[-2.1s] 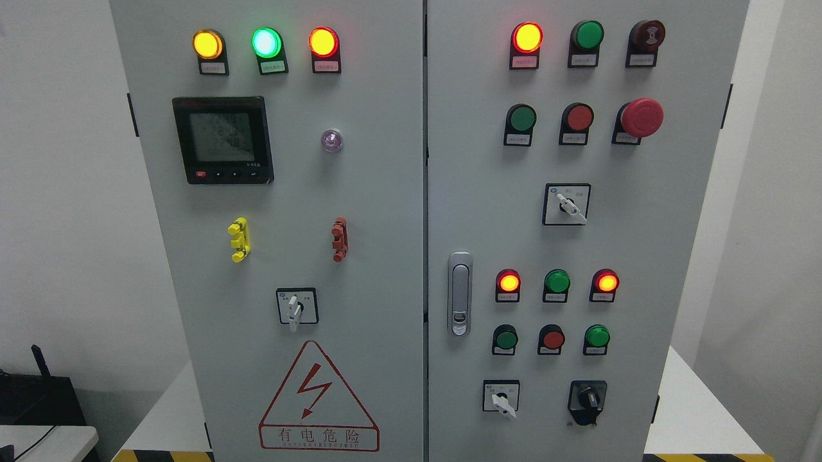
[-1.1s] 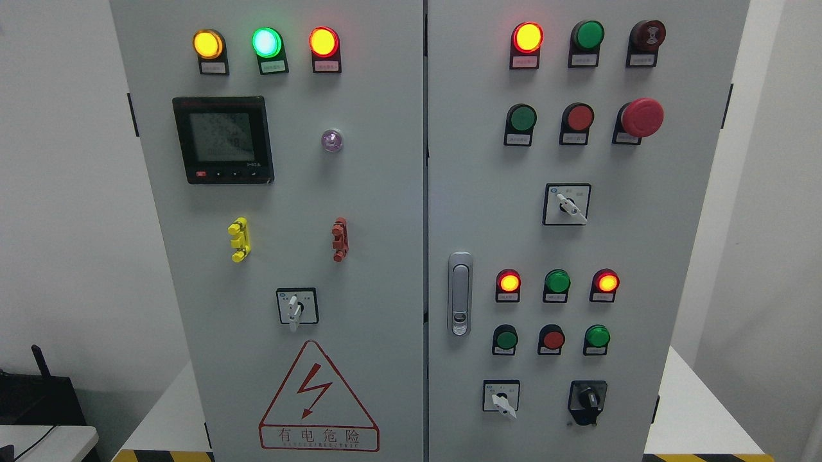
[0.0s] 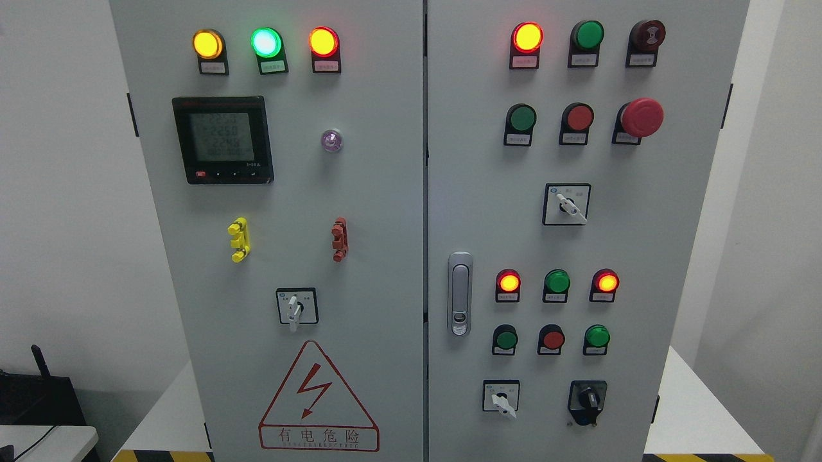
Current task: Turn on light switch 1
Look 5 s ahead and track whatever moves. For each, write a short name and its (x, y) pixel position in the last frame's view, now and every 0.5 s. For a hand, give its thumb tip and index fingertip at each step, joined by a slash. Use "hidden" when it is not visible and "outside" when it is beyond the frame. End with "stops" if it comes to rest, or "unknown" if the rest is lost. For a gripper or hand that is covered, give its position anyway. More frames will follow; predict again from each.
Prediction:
robot hand: outside outside outside outside outside outside outside outside (232, 430)/(216, 430) (270, 404)/(252, 413) (294, 380)/(274, 393)

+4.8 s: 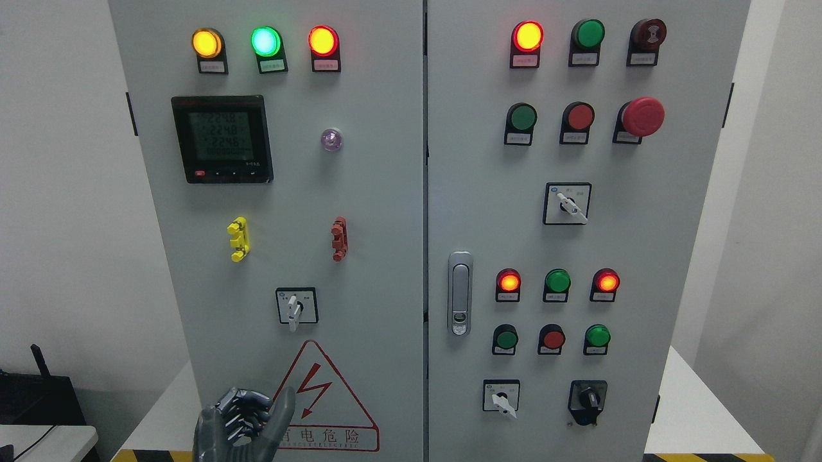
robot hand: (290, 388)/(270, 400) (301, 368)/(280, 382) (308, 360)/(289, 374) (310, 345)/(289, 359) (310, 329)/(288, 343) (310, 321)/(288, 332) (306, 313)/(288, 327) (306, 309)/(288, 323) (306, 307)/(288, 321) stops

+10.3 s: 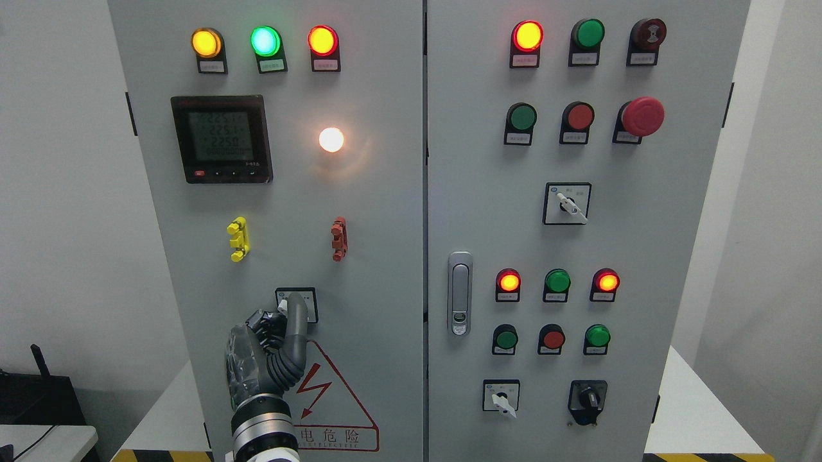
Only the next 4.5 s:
robot hand: (294, 294)/(285, 317) (301, 294)/(286, 317) (302, 296)/(288, 320) (304, 305)/(290, 331) (302, 323)/(288, 346) (267, 378)/(254, 392) (220, 438)/(208, 443) outside outside outside

